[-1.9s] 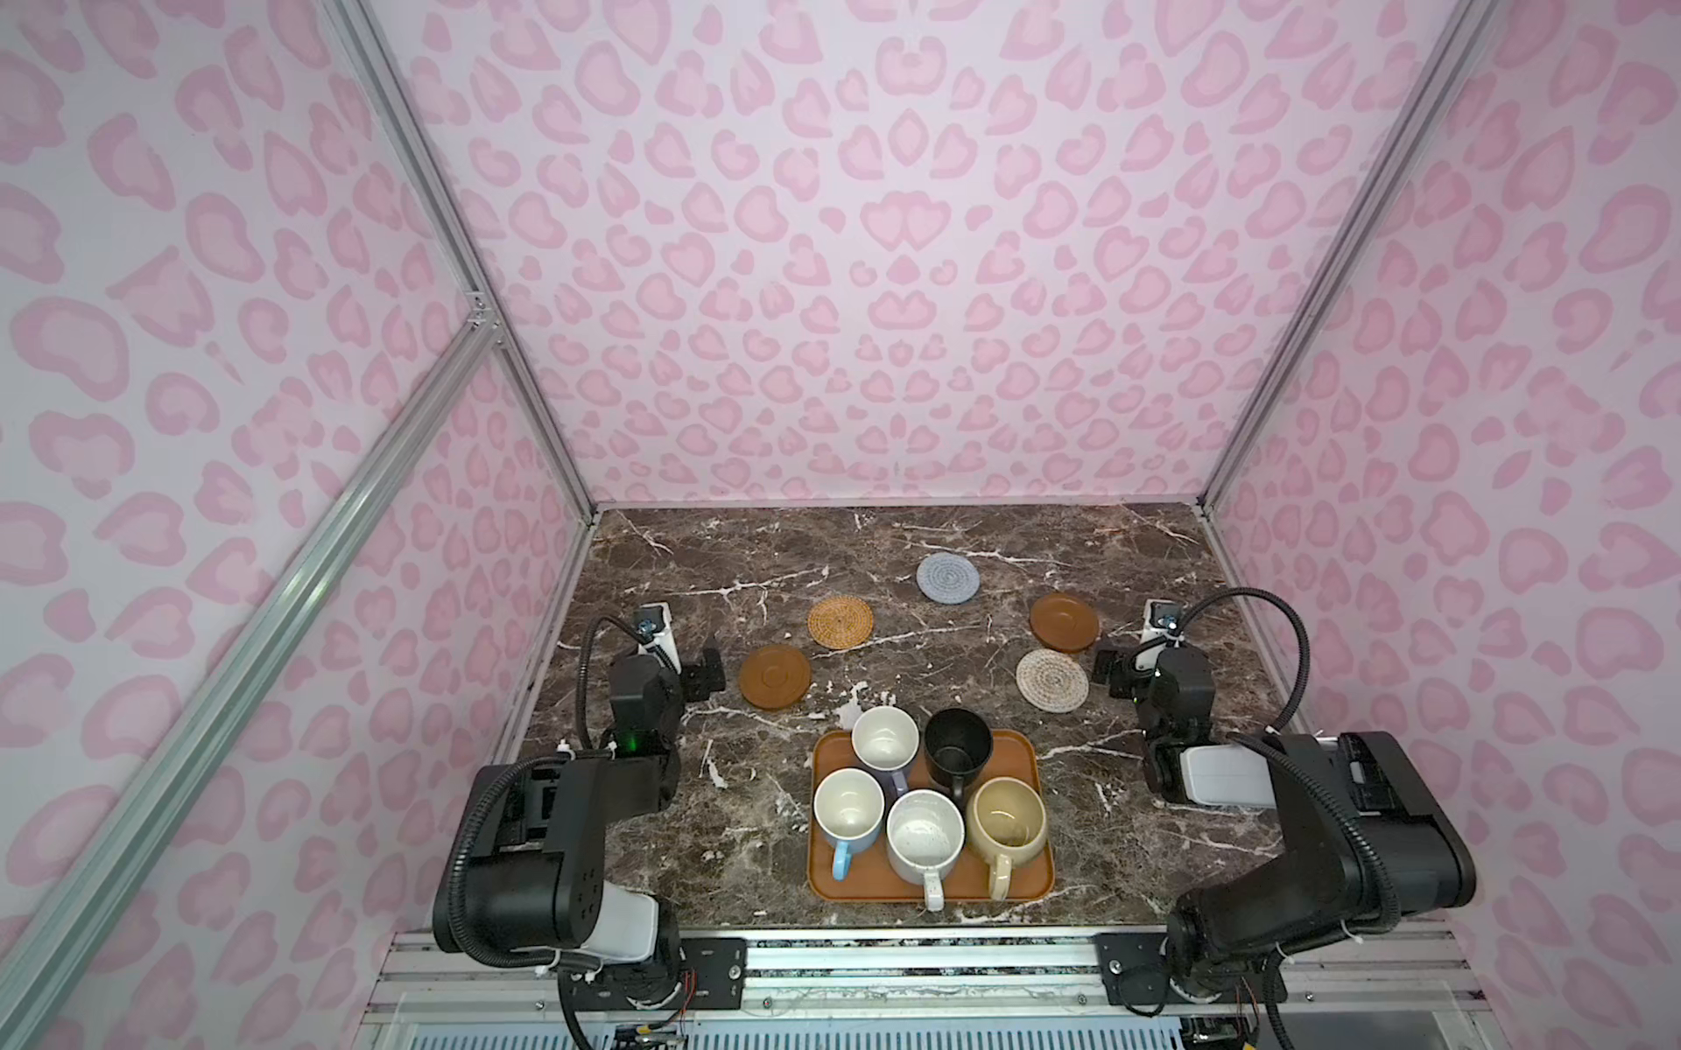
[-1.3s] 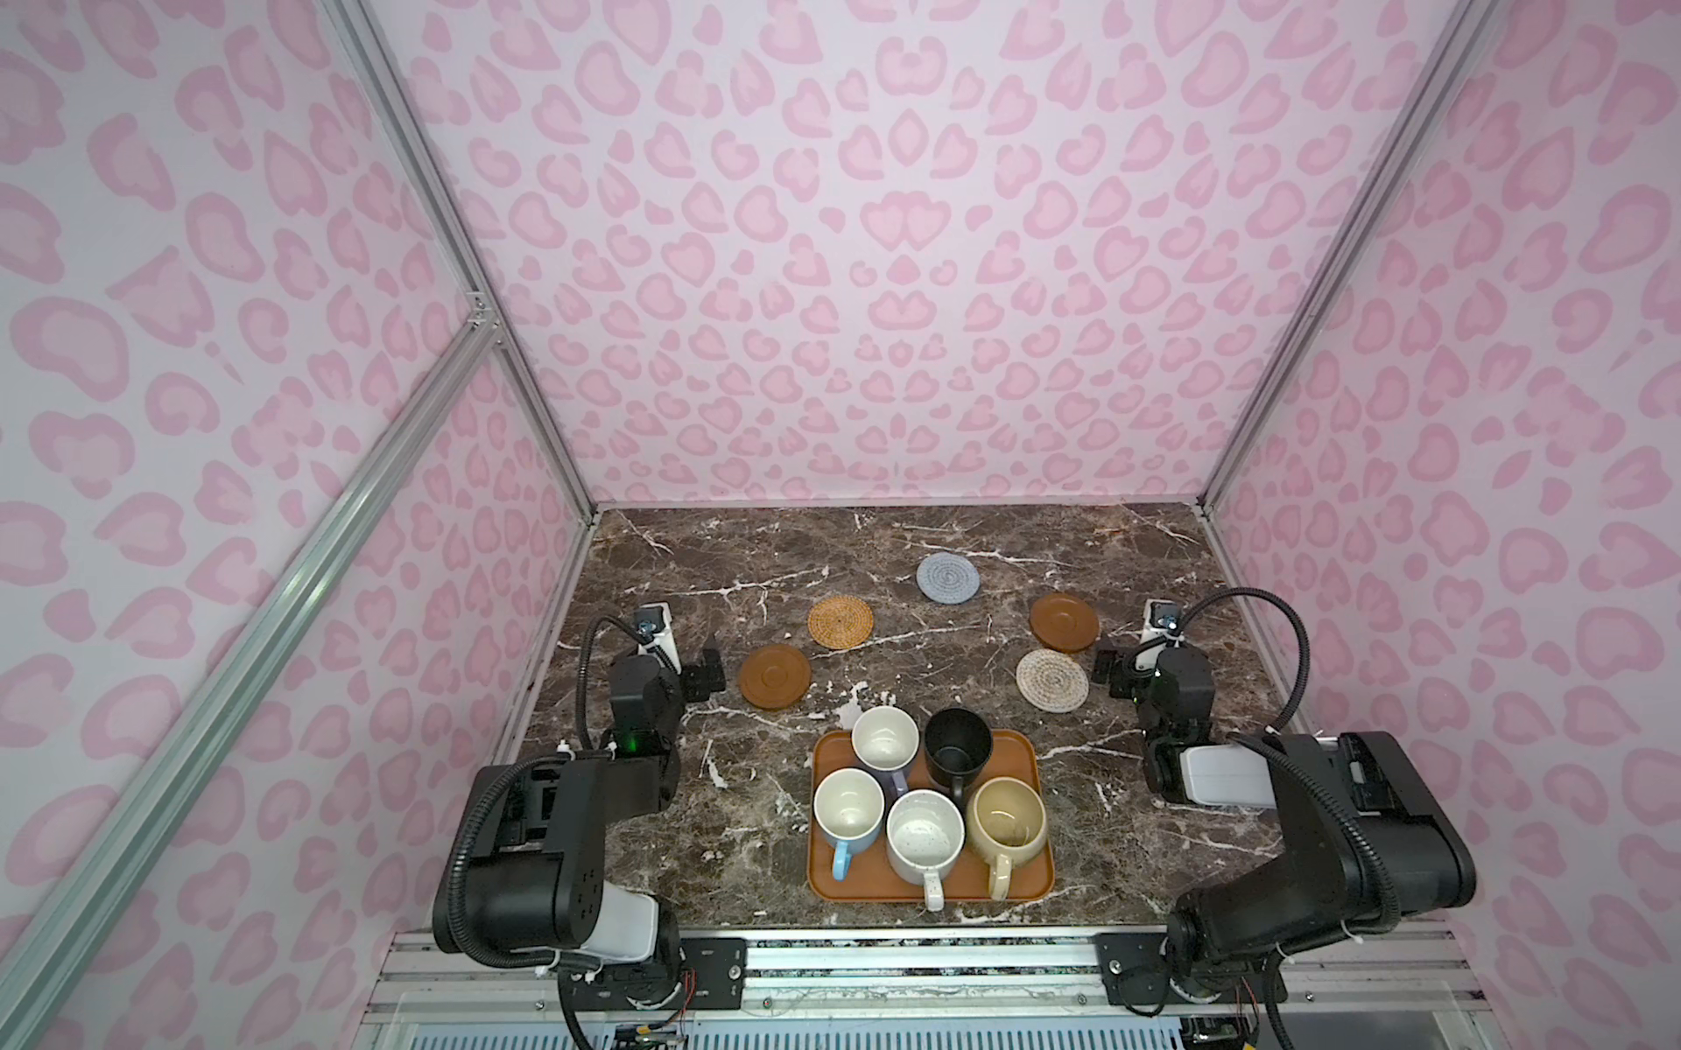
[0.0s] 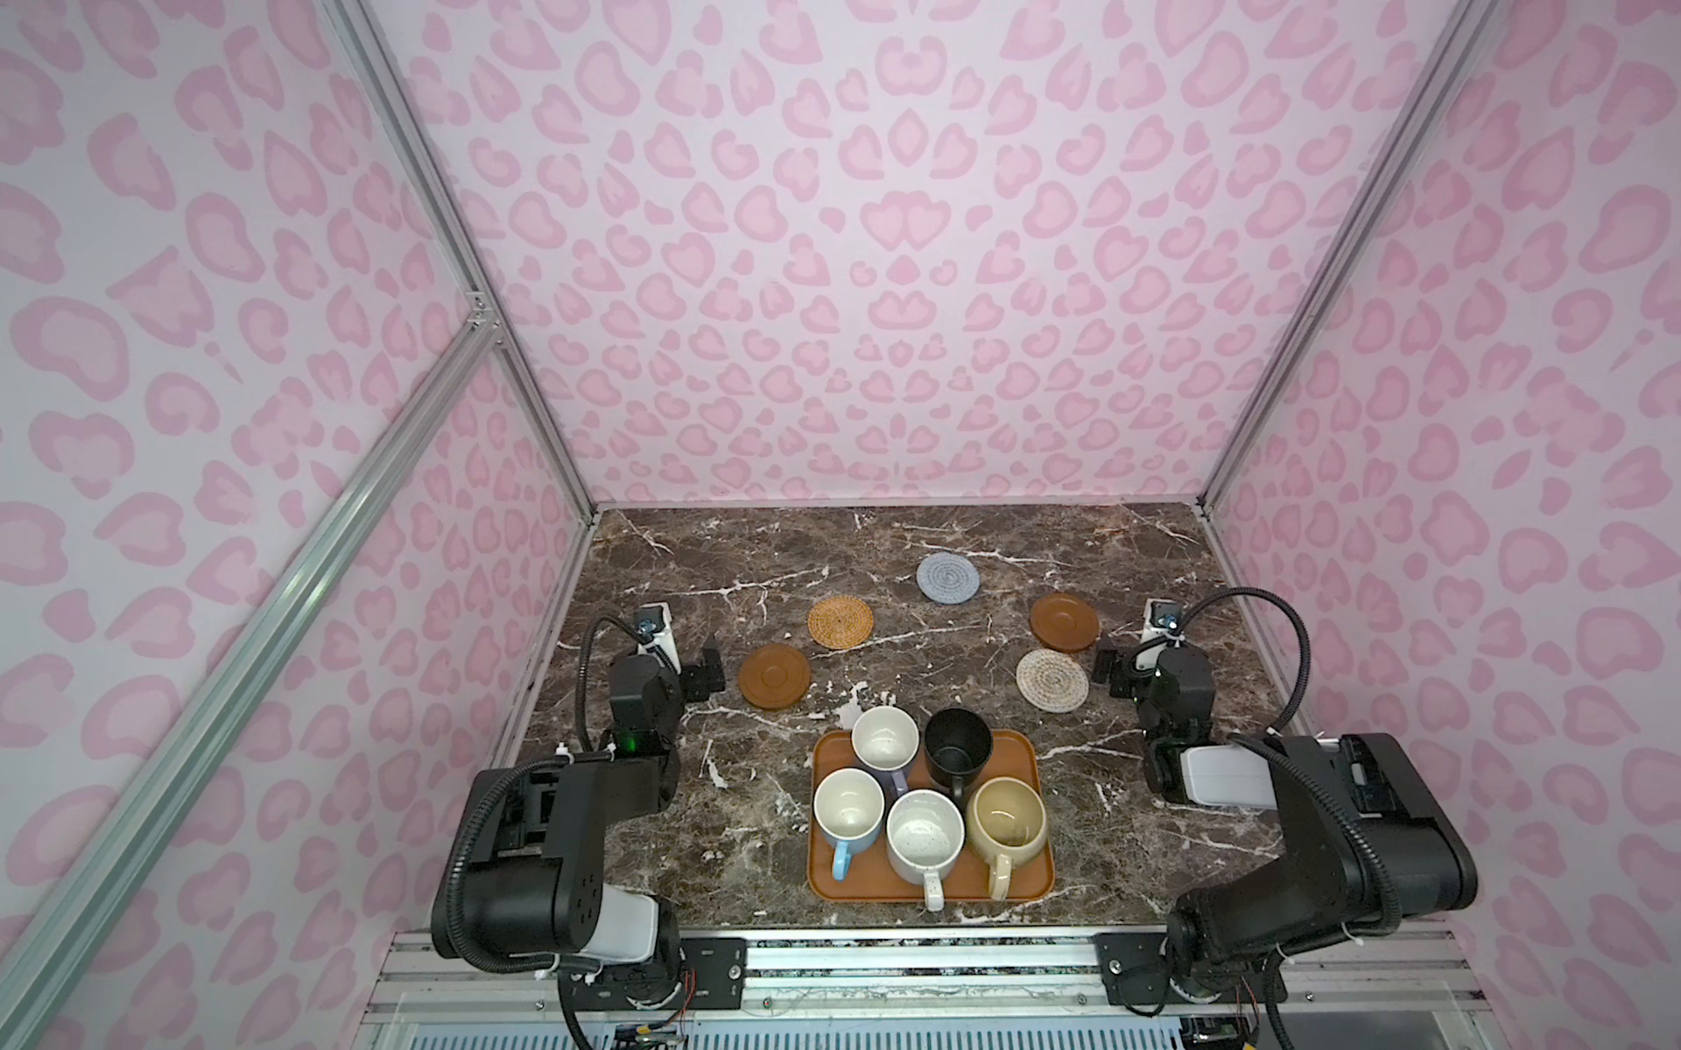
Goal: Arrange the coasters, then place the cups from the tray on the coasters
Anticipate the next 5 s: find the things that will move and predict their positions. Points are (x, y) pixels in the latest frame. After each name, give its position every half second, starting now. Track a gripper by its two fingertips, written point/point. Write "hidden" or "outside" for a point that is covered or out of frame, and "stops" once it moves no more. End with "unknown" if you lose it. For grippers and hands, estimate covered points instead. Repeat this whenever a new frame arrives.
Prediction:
brown wooden coaster: (772, 675) (772, 675) (772, 675) (772, 675) (772, 675) (772, 675) (779, 666) (786, 643) (786, 627) stops
robot's left gripper: (649, 641)/(709, 635) (644, 625)/(708, 620) (632, 624)/(688, 606) (682, 641)/(728, 612) (740, 664)/(786, 645) (774, 668)/(808, 657) (786, 657)/(812, 648) (790, 622)/(813, 614) (787, 611)/(810, 602) (784, 607)/(812, 596) (822, 596)/(856, 586)
robot's right gripper: (1105, 635)/(1173, 641) (1106, 612)/(1176, 613) (1128, 598)/(1190, 616) (1056, 606)/(1113, 613) (948, 608)/(1006, 593) (924, 622)/(978, 602) (918, 628)/(972, 606) (921, 635)/(975, 613) (906, 628)/(958, 610) (878, 618)/(925, 604) (887, 598)/(935, 589)

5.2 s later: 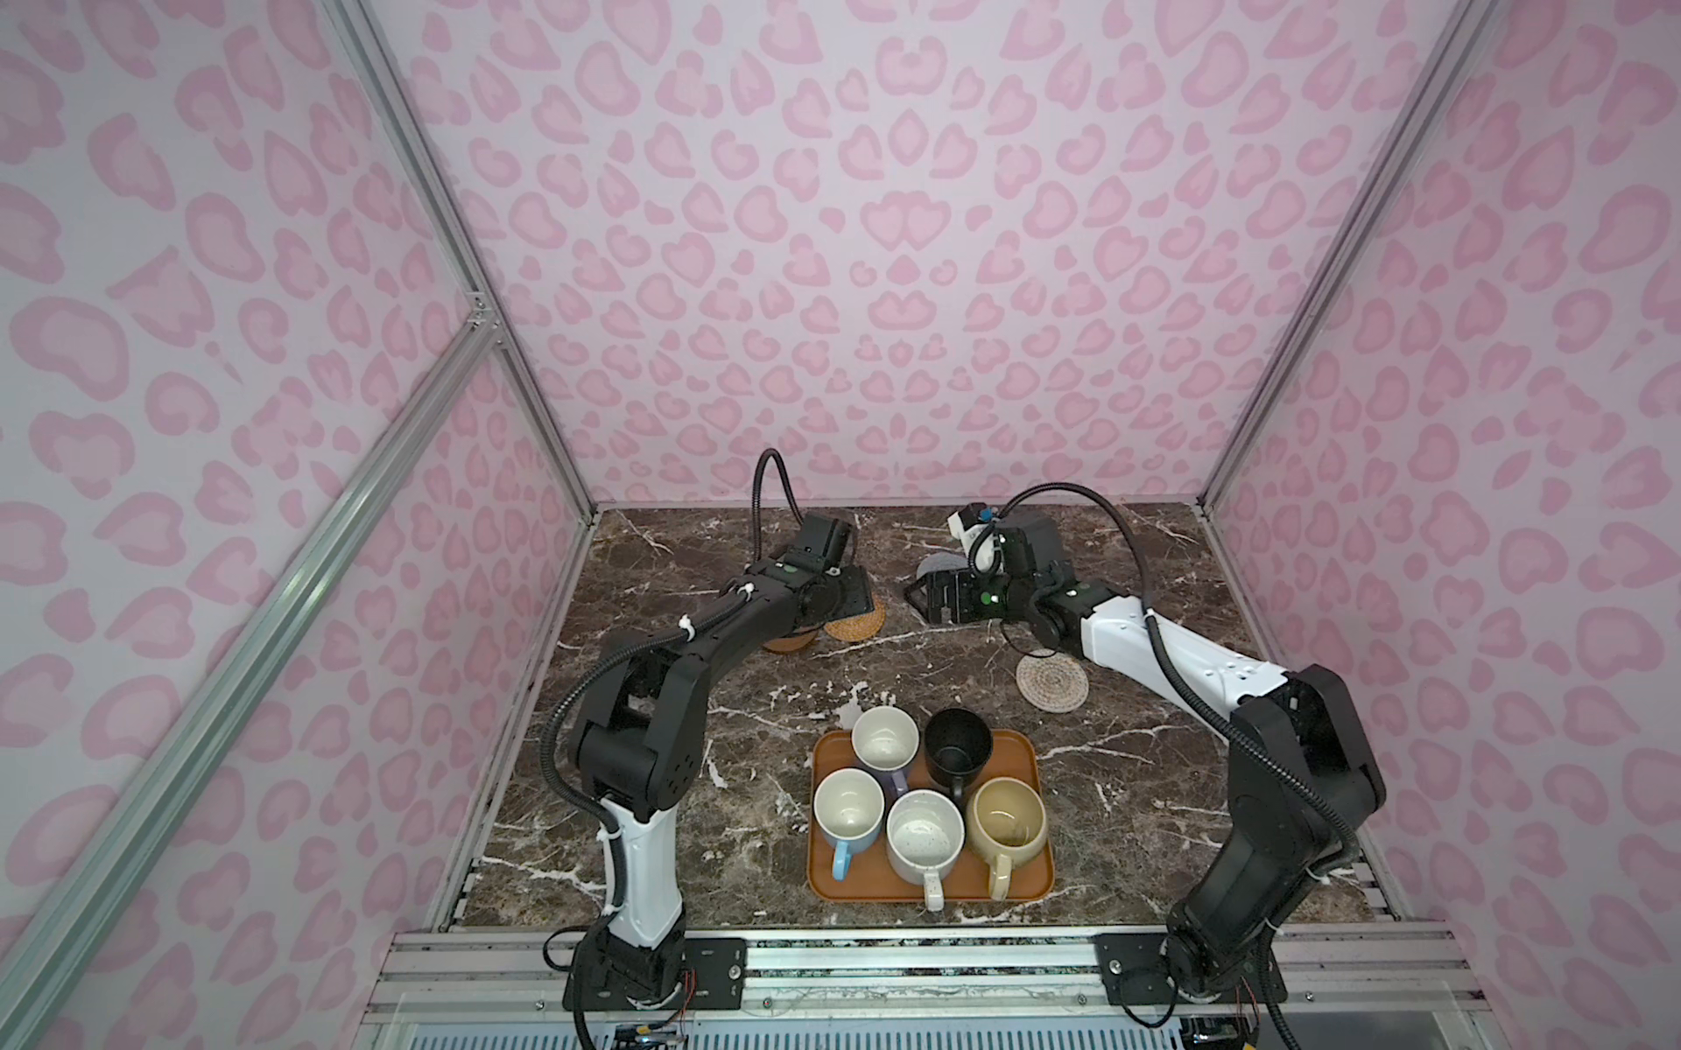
robot's left gripper: (830, 598)/(866, 589) (848, 604)/(875, 597) (855, 609)/(881, 603) (860, 608)/(890, 601) (856, 572)/(908, 560) (848, 562)/(897, 547) (860, 579)/(908, 562) (865, 583)/(912, 566) stops
robot's right gripper: (905, 593)/(954, 587) (928, 594)/(978, 590) (931, 596)/(981, 593) (933, 597)/(983, 594) (942, 582)/(994, 581) (954, 560)/(1003, 563) (946, 565)/(986, 566) (938, 575)/(973, 571) (928, 595)/(958, 588) stops

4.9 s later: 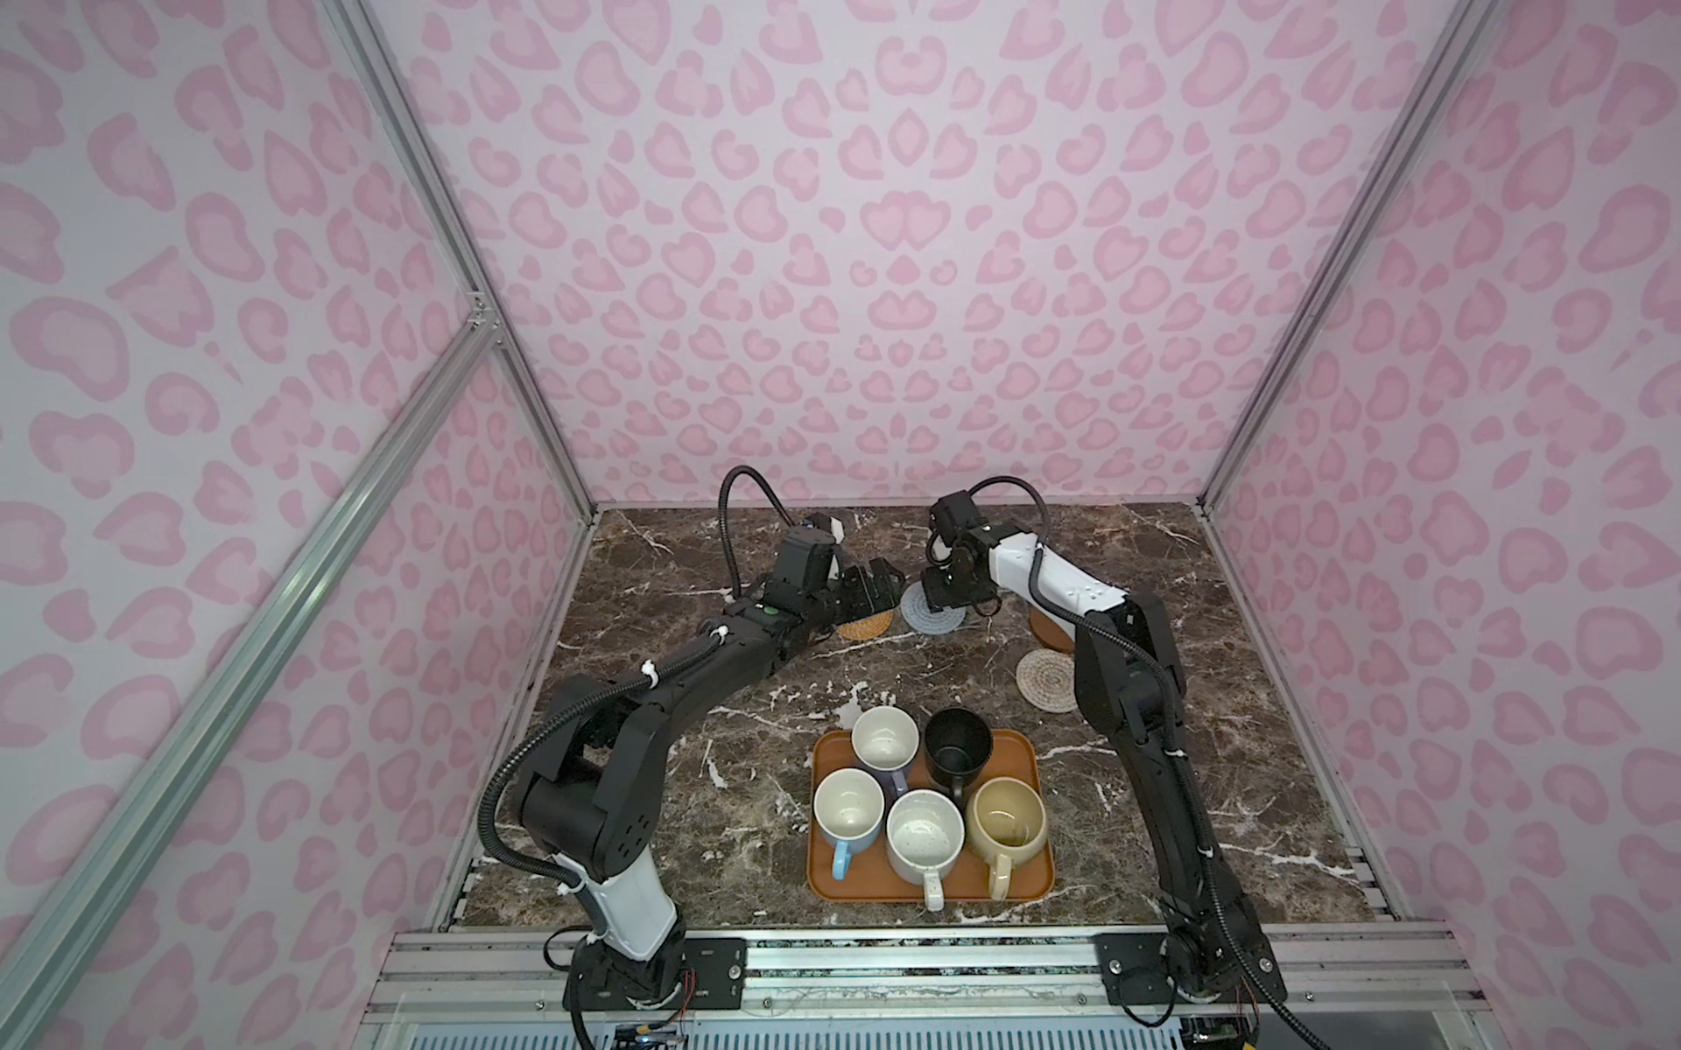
cream woven coaster: (1051, 680) (1051, 680) (1051, 680) (1051, 680) (1051, 680) (1026, 655) (1007, 627) (1006, 616) stops
robot's left gripper: (856, 592)/(903, 575) (853, 590)/(900, 574) (905, 600)/(956, 594) (946, 617)/(1001, 617) (951, 613)/(1006, 612) (943, 610)/(998, 607) (929, 608)/(984, 603) stops
robot's right gripper: (928, 603)/(960, 596) (929, 585)/(973, 575) (973, 621)/(1035, 614) (1015, 678)/(1068, 680) (1023, 695)/(1059, 697) (997, 671)/(1029, 672) (980, 644)/(1010, 646) (983, 628)/(1013, 630) (984, 622)/(1013, 624) stops

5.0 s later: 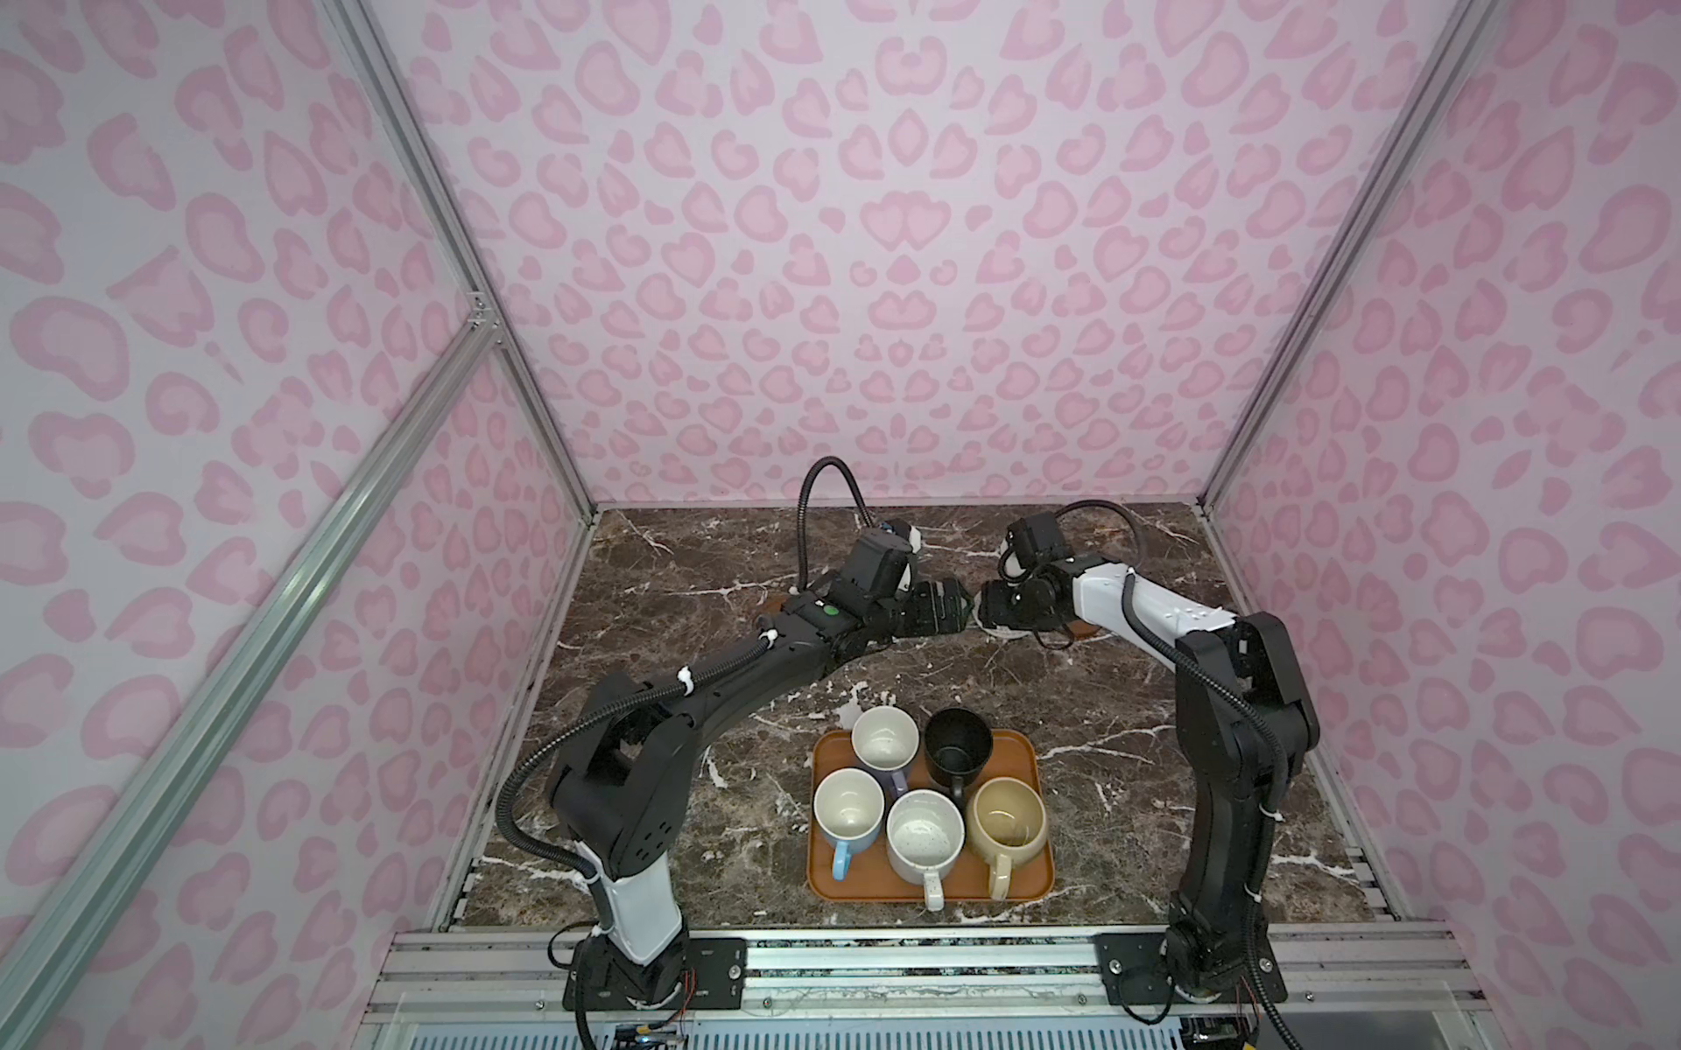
robot's left gripper: (920, 606)/(973, 600) (950, 604)/(1004, 600) (974, 603)/(1027, 601) (968, 607)/(1022, 605) (962, 606)/(1016, 604) (945, 605)/(1002, 603) (896, 609)/(957, 607) (838, 690)/(905, 693) (854, 740)/(920, 755) (858, 748)/(923, 768) (858, 754)/(915, 772)
robot's right gripper: (980, 615)/(1017, 617) (1031, 595)/(1088, 609) (1069, 598)/(1115, 609) (1079, 616)/(1116, 624) (1078, 621)/(1118, 629) (1068, 596)/(1129, 609) (1020, 621)/(1086, 622) (947, 660)/(1005, 645) (965, 660)/(1025, 651) (972, 662)/(1031, 655) (979, 663)/(1039, 657)

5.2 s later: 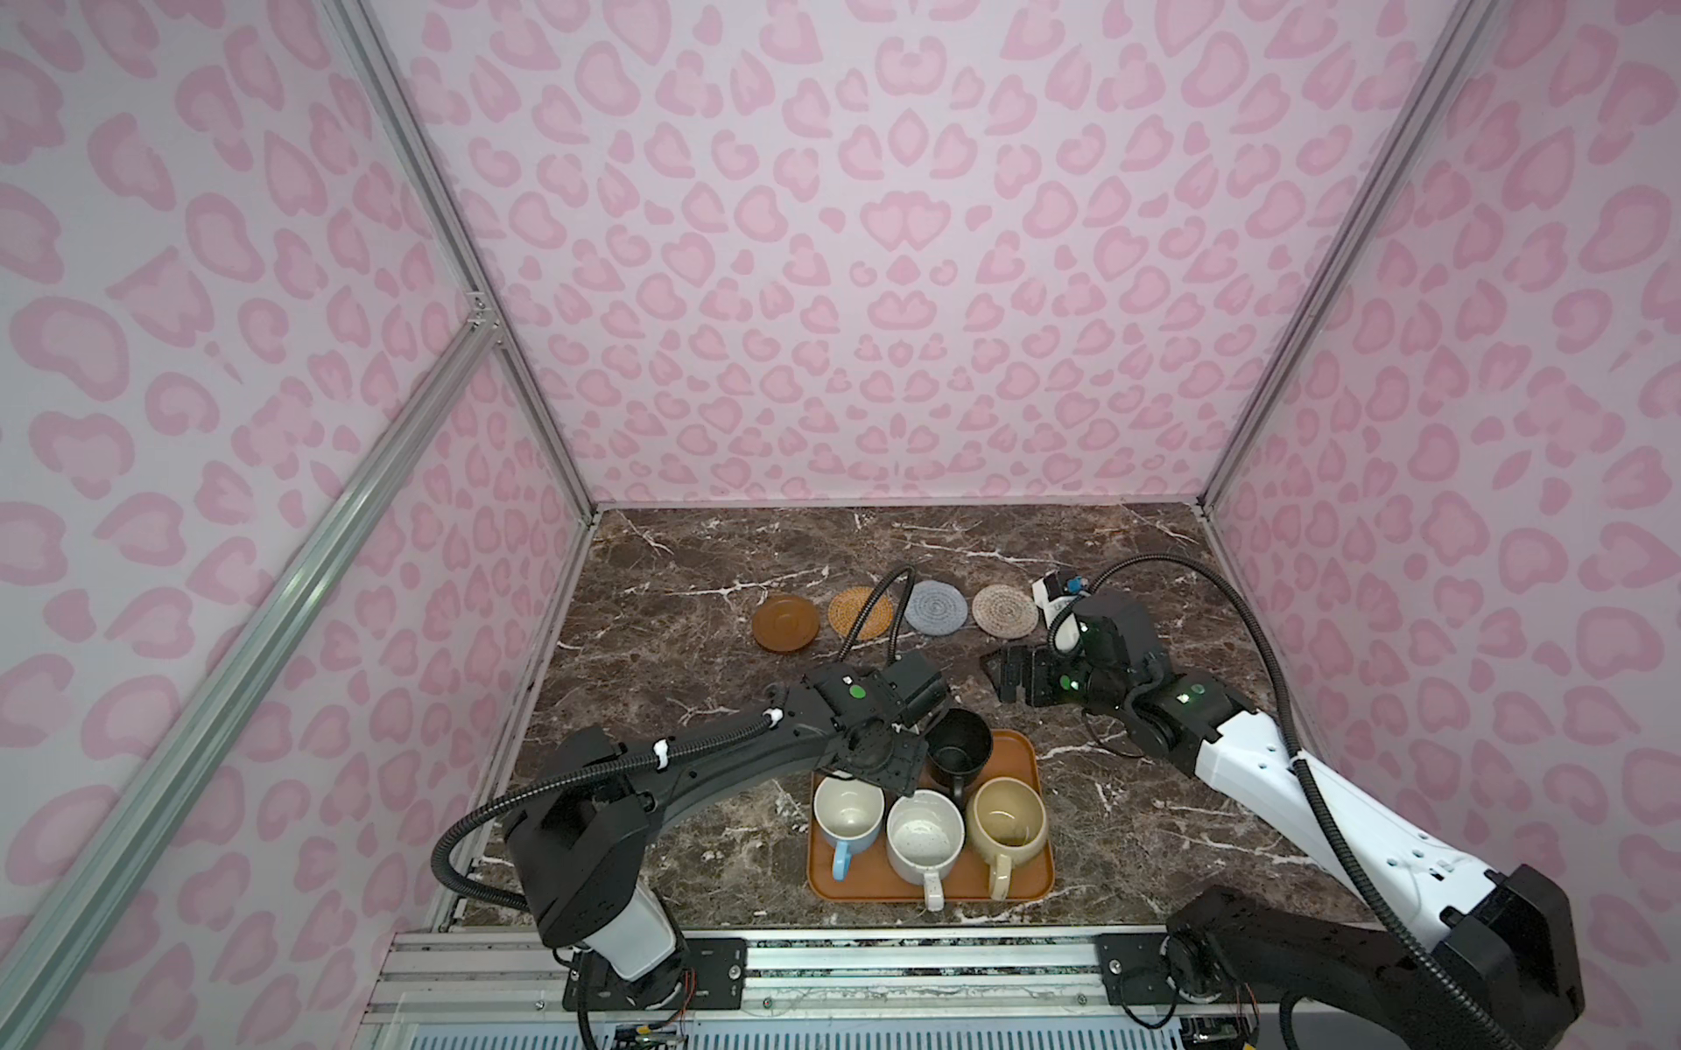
robot's left gripper: (860, 755)/(910, 770) (865, 762)/(906, 774) (868, 765)/(896, 775) (875, 766)/(890, 771) (879, 768)/(887, 771) (878, 763)/(887, 766) (870, 742)/(878, 744) (845, 702)/(854, 703) (811, 649)/(820, 649) (786, 623)/(794, 623) (780, 627)/(788, 627)
robot's right gripper: (981, 661)/(1040, 656) (984, 657)/(1042, 651) (986, 655)/(1044, 650) (989, 653)/(1046, 649) (983, 655)/(1039, 648) (967, 663)/(1017, 650) (956, 664)/(1006, 648) (924, 657)/(973, 638) (887, 620)/(936, 605) (850, 601)/(900, 589) (839, 603)/(889, 591)

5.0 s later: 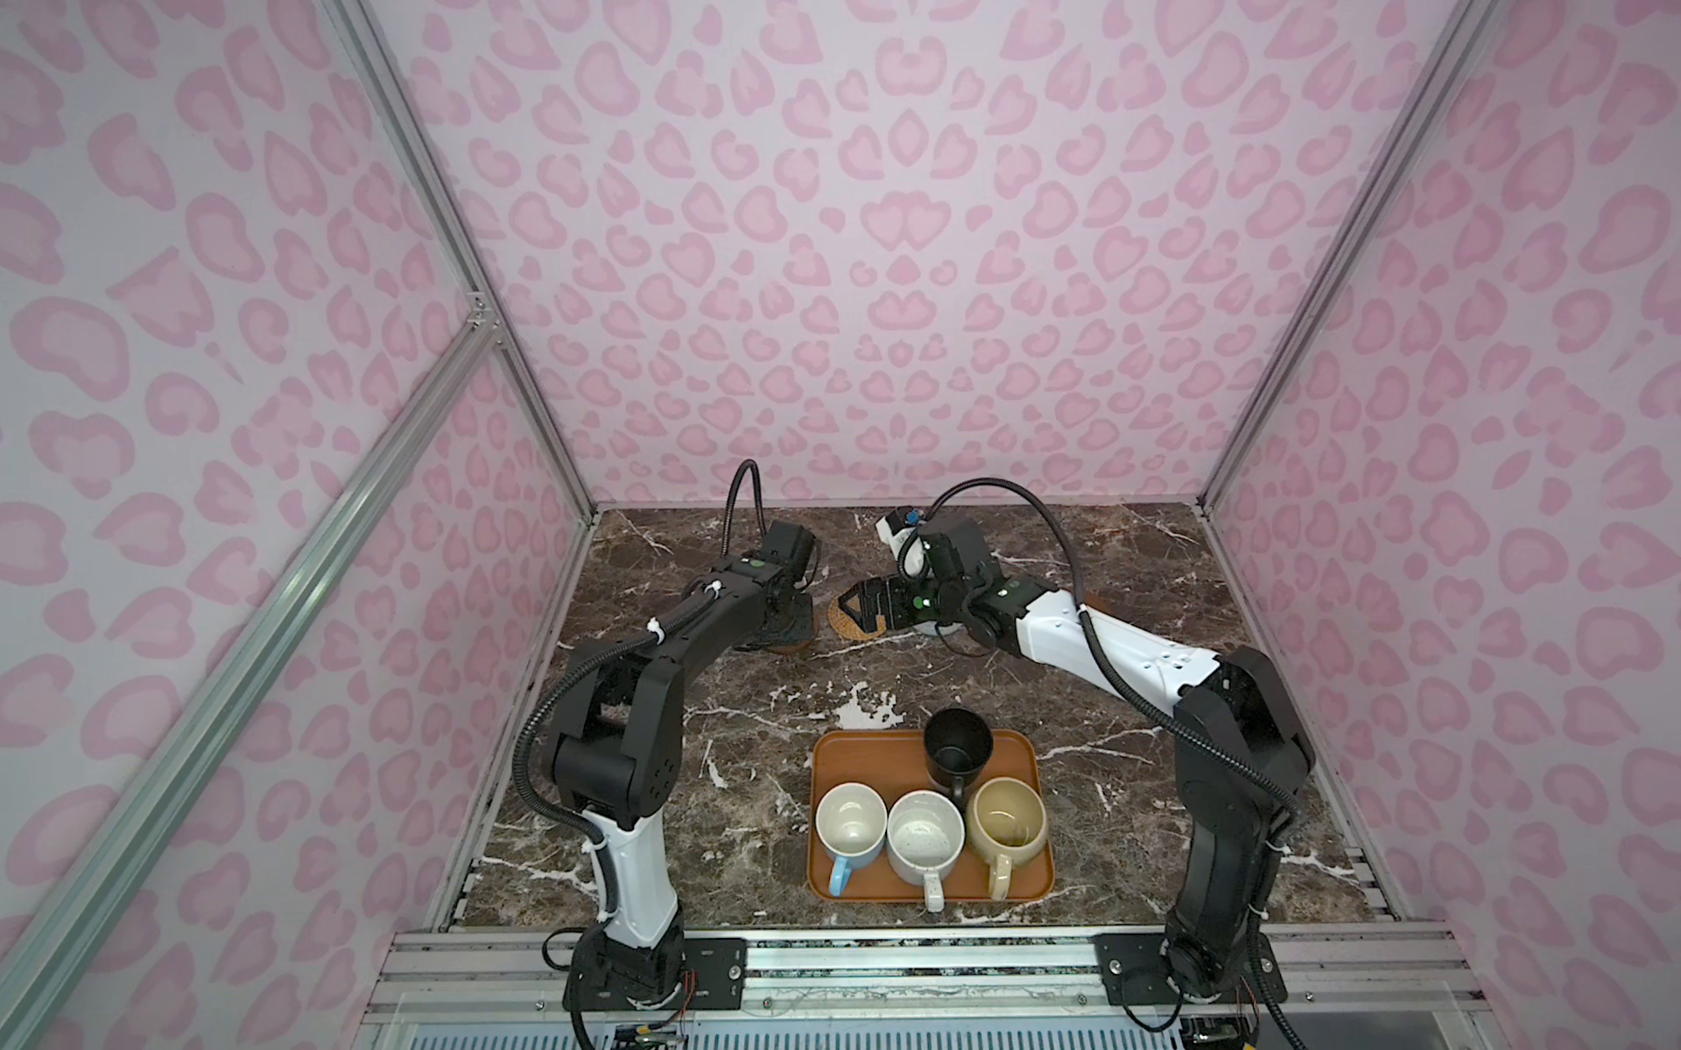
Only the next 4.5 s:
robot's left gripper: (780, 627)/(788, 627) (781, 629)/(789, 628) (782, 628)/(790, 627) (773, 633)/(796, 631) (770, 629)/(795, 626) (743, 620)/(802, 608) (791, 633)/(853, 626) (842, 692)/(900, 695) (845, 713)/(902, 714) (852, 714)/(909, 715)
robot's right gripper: (839, 603)/(889, 591) (837, 605)/(887, 592) (837, 608)/(888, 595) (837, 608)/(888, 595) (838, 606)/(888, 593) (857, 608)/(911, 594) (921, 676)/(987, 656) (960, 772)/(1020, 747) (955, 781)/(998, 761) (946, 786)/(981, 769)

